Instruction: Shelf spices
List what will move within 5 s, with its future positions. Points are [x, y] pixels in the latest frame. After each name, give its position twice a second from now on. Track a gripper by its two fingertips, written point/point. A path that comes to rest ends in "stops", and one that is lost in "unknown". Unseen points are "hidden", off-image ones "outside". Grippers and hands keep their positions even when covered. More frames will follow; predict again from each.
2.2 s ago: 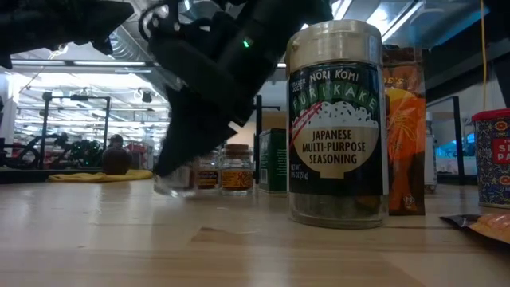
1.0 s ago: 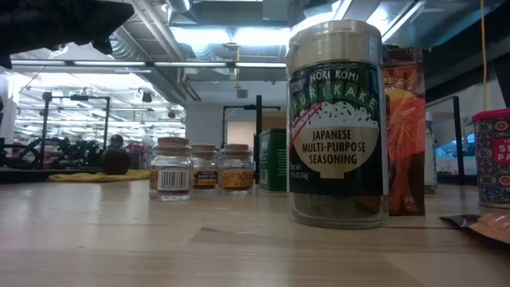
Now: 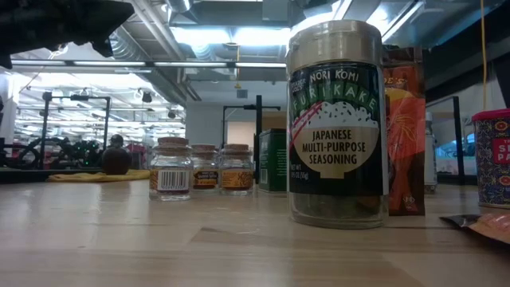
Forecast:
green oregano jar: hidden hidden hidden hidden hidden [491, 21] hidden hidden hidden [333, 2] [297, 8]
robot's left gripper: [134, 11]/[134, 10] [135, 12]/[134, 11] [135, 11]/[134, 11] [134, 11]/[134, 11] [135, 12]/[134, 11] [135, 12]/[134, 11] outside outside outside outside outside
robot's right gripper: outside outside outside outside outside [476, 14]/[478, 37] outside outside outside outside [247, 10]/[264, 14]

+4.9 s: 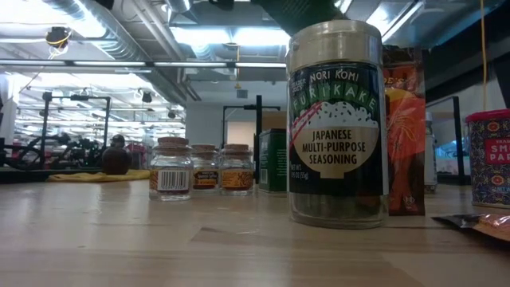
green oregano jar: [300, 8] [288, 10] [276, 11] [267, 10] [201, 40] [163, 104] [169, 134] [171, 135] [168, 135] [179, 136] [180, 136]
robot's left gripper: outside outside outside outside outside [197, 93]/[162, 81] [225, 112]/[189, 101] [216, 78]/[177, 62] [183, 101]/[153, 100] [184, 104]/[163, 106] [194, 92]/[187, 99]
robot's right gripper: [249, 7]/[267, 12] [244, 9]/[262, 14] [235, 7]/[253, 12] [232, 8]/[250, 13] outside outside outside/[272, 1] outside [247, 65]/[264, 62] [221, 89]/[238, 88] [213, 81]/[233, 89]

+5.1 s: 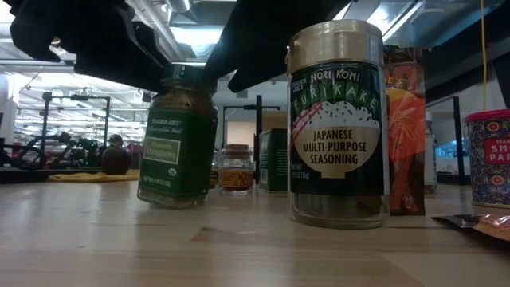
green oregano jar: [180, 136] [180, 138] [178, 139] [178, 139] [193, 101] [207, 63] [293, 14] [377, 26] hidden hidden hidden
robot's left gripper: [193, 92]/[186, 100] [186, 96]/[176, 106] [185, 99]/[176, 109] [186, 99]/[177, 109] [182, 106]/[173, 117] [178, 65]/[166, 67] [171, 33]/[161, 29] [182, 45]/[177, 43] [183, 46]/[178, 44] [182, 49]/[177, 48] [182, 49]/[177, 48]
robot's right gripper: [213, 81]/[233, 89] [189, 56]/[216, 82] [162, 73]/[195, 99] [162, 87]/[191, 107] [167, 91]/[187, 104] [187, 31]/[202, 52] outside [365, 6]/[379, 6] [383, 49]/[400, 47] [383, 68]/[400, 67] [373, 67]/[392, 67]

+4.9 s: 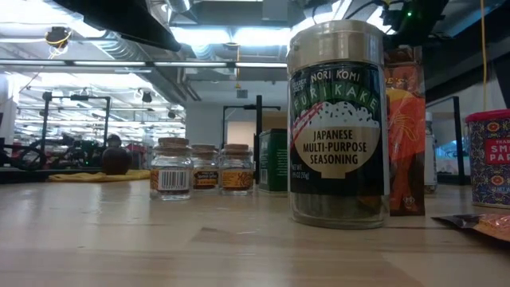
robot's right gripper: [374, 67]/[391, 67] [373, 65]/[393, 64] [373, 51]/[391, 53] [365, 45]/[383, 49] [354, 78]/[373, 72] [365, 81]/[382, 73] [356, 80]/[374, 74] [378, 96]/[394, 86] [358, 92]/[375, 84] [378, 96]/[394, 85] [373, 71]/[392, 64]

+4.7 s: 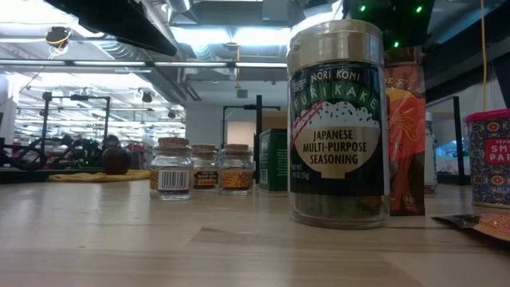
robot's right gripper: [378, 95]/[395, 85] [370, 65]/[390, 59] [363, 91]/[381, 83] [371, 98]/[389, 89] [373, 98]/[391, 89] [379, 92]/[397, 82] [390, 100]/[408, 89] [391, 106]/[409, 95] [386, 106]/[404, 95] stops

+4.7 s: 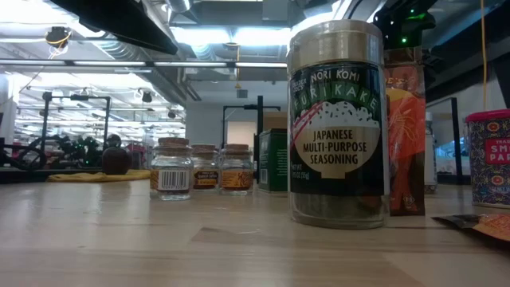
robot's left gripper: [179, 53]/[174, 51] [179, 53]/[174, 51] [172, 63]/[168, 62] [198, 21]/[198, 14] [204, 15]/[206, 8] [184, 1]/outside [179, 1]/outside stops
robot's right gripper: [385, 105]/[402, 94] [392, 106]/[409, 94] [379, 83]/[397, 74] [364, 49]/[382, 49] [361, 30]/[377, 35] [359, 1]/[366, 16] [343, 2]/[352, 19] [358, 0]/[357, 23] [485, 63]/[486, 78] outside/[508, 101] outside

